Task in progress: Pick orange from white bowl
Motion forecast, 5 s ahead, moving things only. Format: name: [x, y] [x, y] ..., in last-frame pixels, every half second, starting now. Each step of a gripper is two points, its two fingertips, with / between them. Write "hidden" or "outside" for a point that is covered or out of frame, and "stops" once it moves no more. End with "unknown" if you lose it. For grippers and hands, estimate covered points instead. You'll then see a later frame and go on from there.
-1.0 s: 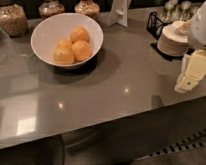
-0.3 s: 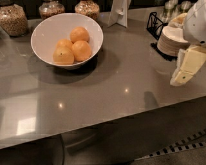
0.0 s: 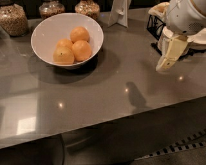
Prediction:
robot gripper: [158, 70]/[149, 12] [141, 53]/[127, 1] [131, 44]/[117, 0] [126, 39]/[109, 0] [120, 34]/[102, 0] [115, 32]/[95, 1] [109, 32]/[88, 3] [96, 30]/[77, 11] [89, 31]/[72, 16] [89, 33]/[70, 19] [91, 36]/[68, 22]

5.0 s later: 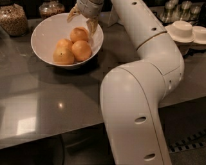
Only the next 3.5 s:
orange: [79, 35] [79, 35] [79, 35] [79, 36] [79, 36] [79, 36] [80, 33] [83, 29]
robot gripper: [91, 36]/[68, 22] [92, 38]/[70, 25] [93, 40]/[71, 27] [91, 42]/[69, 29] [89, 43]/[68, 30] [88, 43]/[69, 32] [89, 41]/[71, 29] [91, 38]/[74, 24]

